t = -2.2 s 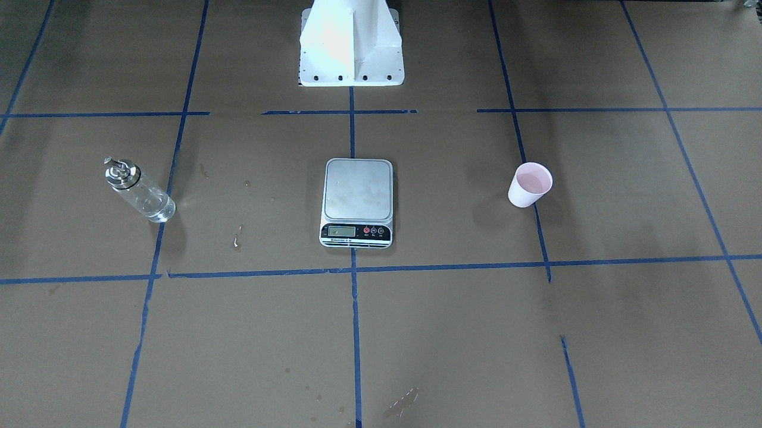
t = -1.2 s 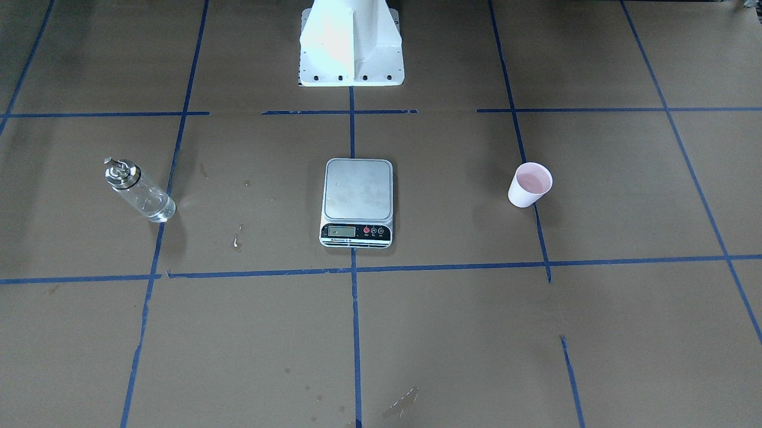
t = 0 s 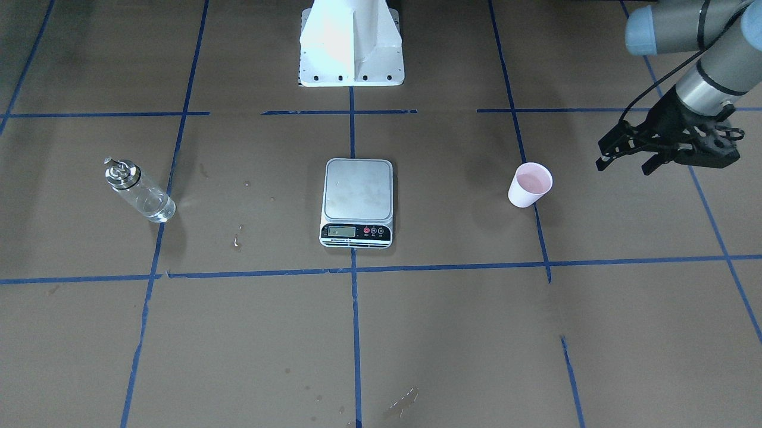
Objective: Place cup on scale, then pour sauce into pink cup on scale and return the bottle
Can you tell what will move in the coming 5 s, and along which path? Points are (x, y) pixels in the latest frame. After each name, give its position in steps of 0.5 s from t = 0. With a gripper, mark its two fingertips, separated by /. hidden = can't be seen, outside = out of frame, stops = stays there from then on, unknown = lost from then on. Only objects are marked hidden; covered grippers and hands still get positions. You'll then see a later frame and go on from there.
pink cup: (530, 185) (530, 185) (530, 185) (530, 185) (530, 185) (530, 185) (511, 174) (480, 162) (402, 179) (360, 188) (360, 188)
robot's left gripper: (643, 172)/(600, 167) (594, 174)/(554, 176) (581, 180)/(543, 183) (572, 178)/(534, 180) (567, 180)/(532, 182) (550, 184)/(539, 185) (542, 177)/(541, 177) (496, 155)/(494, 155) (404, 168)/(402, 169) (372, 180)/(371, 181) (375, 180)/(374, 180)

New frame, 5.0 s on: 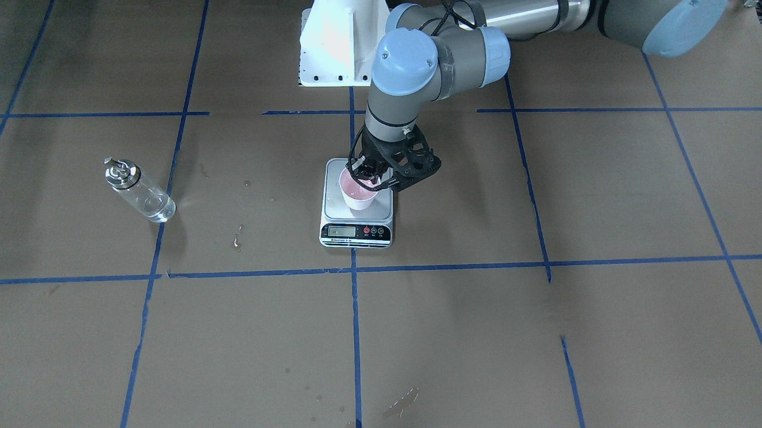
robot's left gripper: (374, 180)/(373, 180) (382, 176)/(373, 181) (403, 147)/(366, 158) (424, 145)/(382, 155) (452, 143)/(406, 151) (508, 146)/(460, 150) (587, 162)/(535, 160) (695, 167)/(638, 153) (741, 168)/(681, 149) stops
robot's right gripper: outside outside outside outside (40, 82)/outside (108, 96)/(63, 96) (147, 119)/(102, 117) (151, 153)/(104, 151) (163, 172)/(118, 170) (166, 178)/(121, 176) (174, 184)/(128, 183)

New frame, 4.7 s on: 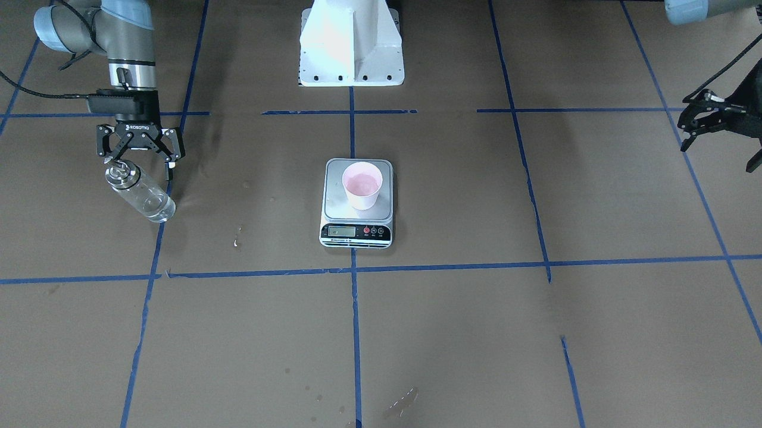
clear bottle with metal spout: (141, 191) (141, 191) (141, 191) (141, 191) (141, 191) (141, 191) (155, 189) (169, 187) (182, 185) (200, 179) (217, 174)
robot's left gripper: (744, 168)/(684, 149) (747, 168)/(686, 149) (749, 167)/(688, 148) (749, 167)/(688, 148) (749, 167)/(688, 148) (749, 167)/(687, 148) (748, 166)/(687, 148) (754, 166)/(693, 149) outside/(754, 160) outside outside
robot's right gripper: (168, 179)/(123, 178) (173, 186)/(128, 184) (171, 189)/(125, 187) (170, 194)/(124, 192) (174, 200)/(128, 197) (163, 207)/(124, 205) (154, 212)/(118, 212) (175, 206)/(135, 208) (211, 201)/(169, 205) (226, 199)/(183, 200) (236, 191)/(199, 189)

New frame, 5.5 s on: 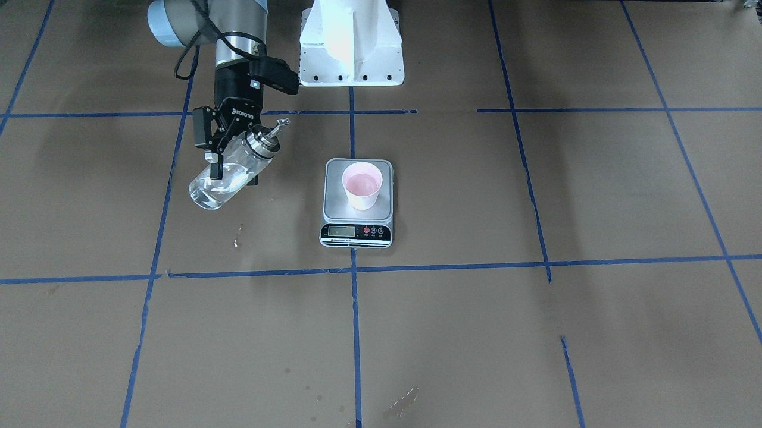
clear bottle with metal spout: (235, 168) (252, 171) (265, 175) (269, 178) (273, 180) (277, 179) (280, 178) (281, 182) (283, 187) (284, 190) (286, 193)
robot's right gripper: (254, 186)/(225, 180) (262, 187)/(245, 177) (267, 191)/(258, 180) (272, 198)/(268, 185) (270, 198)/(271, 185) (276, 195)/(283, 182) (269, 194)/(285, 182) (266, 191)/(287, 179) (274, 202)/(284, 188) (282, 209)/(280, 197) (287, 211)/(278, 200)

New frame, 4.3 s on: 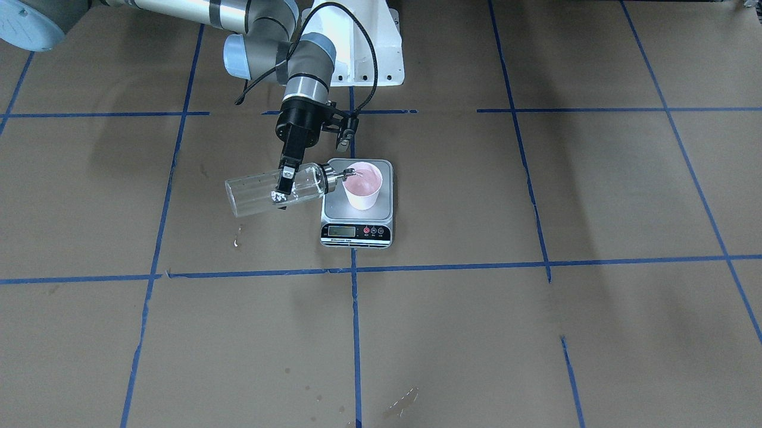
clear bottle with metal spout: (283, 189) (285, 192) (284, 194) (249, 191) (214, 188) (186, 187) (170, 191) (154, 195) (143, 199) stops
robot's right gripper: (279, 207)/(282, 194) (284, 211)/(278, 199) (296, 209)/(281, 200) (300, 187)/(269, 183) (266, 189)/(227, 190) (190, 216)/(149, 215) (158, 233)/(122, 226) (145, 231)/(112, 222) (163, 217)/(131, 209) stops

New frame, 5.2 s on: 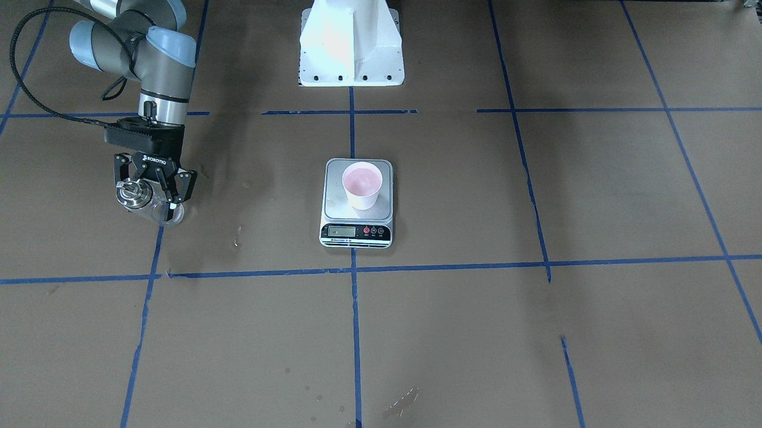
robot's right gripper: (167, 218)/(136, 211) (164, 218)/(133, 210) (164, 218)/(133, 210) (170, 216)/(127, 206) (170, 213)/(126, 202) (169, 203)/(124, 192) (172, 196)/(128, 186) (175, 174)/(130, 162) (183, 126)/(139, 113) (170, 102)/(121, 89) (108, 93)/(47, 84)

